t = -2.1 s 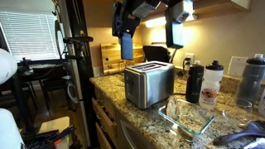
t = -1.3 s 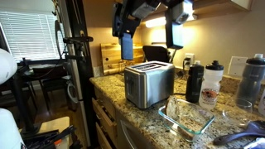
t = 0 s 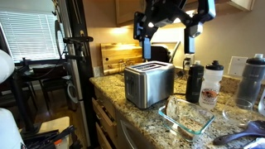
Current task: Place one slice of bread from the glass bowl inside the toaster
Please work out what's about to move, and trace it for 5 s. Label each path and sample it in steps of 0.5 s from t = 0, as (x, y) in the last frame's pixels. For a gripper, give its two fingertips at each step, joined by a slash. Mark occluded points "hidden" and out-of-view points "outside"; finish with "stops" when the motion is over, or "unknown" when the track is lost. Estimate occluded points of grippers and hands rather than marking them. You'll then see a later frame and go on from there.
gripper: (188, 54)/(148, 59) (183, 63)/(149, 63) (187, 70)/(156, 68) (185, 72)/(157, 69) (185, 73)/(157, 69) (189, 82)/(161, 78) (197, 95)/(170, 87) (193, 96)/(168, 88) (190, 97)/(166, 88) (188, 101)/(165, 92) (189, 104)/(167, 94)

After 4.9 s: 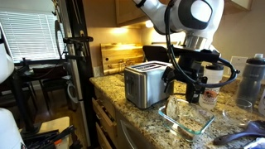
slice of bread: (173, 108) (173, 108) (173, 108) (173, 108) (173, 108) (173, 109) (175, 110) (177, 110) (179, 109) (181, 104) (181, 90)
gripper: (189, 103)/(166, 94) (188, 104)/(167, 95) (184, 103)/(164, 94) (185, 106)/(165, 96) (188, 109)/(169, 99) (191, 110)/(171, 100) (192, 111)/(173, 102) (187, 111)/(178, 106) (184, 109)/(181, 107) (189, 99)/(186, 98) (188, 86)/(184, 85)

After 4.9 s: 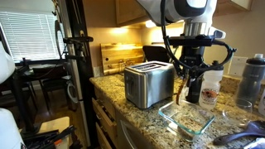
slice of bread: (182, 91) (177, 85) (172, 78) (171, 73) (167, 69) (152, 61) (151, 60) (151, 59) (151, 58) (151, 57) (150, 56)
gripper: (188, 87)/(185, 86) (183, 80)/(179, 80) (177, 73)/(174, 72) (176, 67)/(173, 67) (175, 65)/(171, 65) (153, 55)/(150, 55) (154, 53)/(151, 54) (155, 53)/(152, 54) (154, 53)/(151, 53) (154, 51)/(151, 51) (152, 50)/(150, 51)

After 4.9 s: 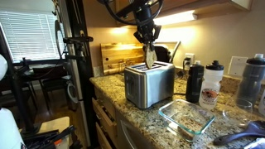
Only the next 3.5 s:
slice of bread: (150, 57) (149, 56) (148, 55) (147, 57) (146, 58) (145, 59) (148, 59) (149, 67)
gripper: (153, 51)/(150, 51) (151, 50)/(149, 50) (150, 49)/(148, 50) (147, 51)/(145, 52) (147, 53)/(145, 54) (148, 53)/(145, 54) (151, 54)/(149, 54) (154, 54)/(150, 55)

